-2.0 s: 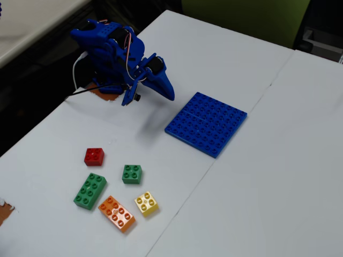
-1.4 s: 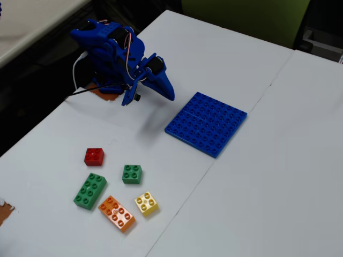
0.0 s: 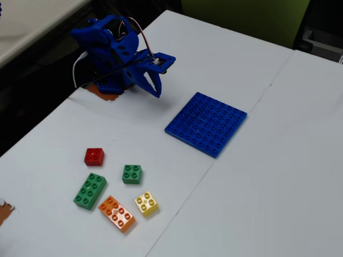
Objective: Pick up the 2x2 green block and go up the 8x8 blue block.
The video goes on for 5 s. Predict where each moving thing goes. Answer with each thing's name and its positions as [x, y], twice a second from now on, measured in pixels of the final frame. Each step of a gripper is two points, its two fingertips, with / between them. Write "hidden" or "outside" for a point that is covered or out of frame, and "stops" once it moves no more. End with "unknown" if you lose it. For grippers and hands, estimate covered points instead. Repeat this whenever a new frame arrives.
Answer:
green 2x2 block: [132, 174] [132, 174] [132, 174] [132, 174] [132, 174] [132, 174] [132, 174] [131, 175] [131, 176] [125, 129] [144, 86]
blue robot gripper: [159, 97]/[160, 95] [142, 67]/[144, 65] [119, 102]/[122, 97] [125, 142]/[129, 130] [127, 167]/[132, 149] [127, 182]/[133, 160] [127, 187]/[133, 166] [129, 186]/[133, 168] [131, 185]/[133, 170] [122, 139]/[129, 123] [139, 95]/[149, 80]

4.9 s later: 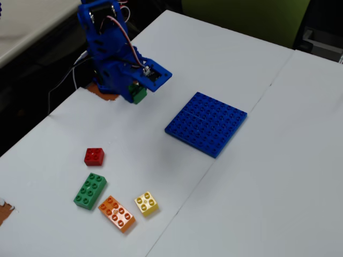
green 2x2 block: [137, 93] [173, 56] [187, 81] [192, 92] [202, 86] [205, 84] [205, 86] [203, 88] [201, 91] stops
blue robot gripper: [132, 102]/[141, 87] [167, 65]/[182, 51] [185, 90]/[195, 75] [189, 102]/[200, 86] [200, 95]/[209, 80] [203, 93]/[212, 78] [204, 95]/[212, 79] [202, 97]/[211, 82] [200, 100]/[209, 84] stops

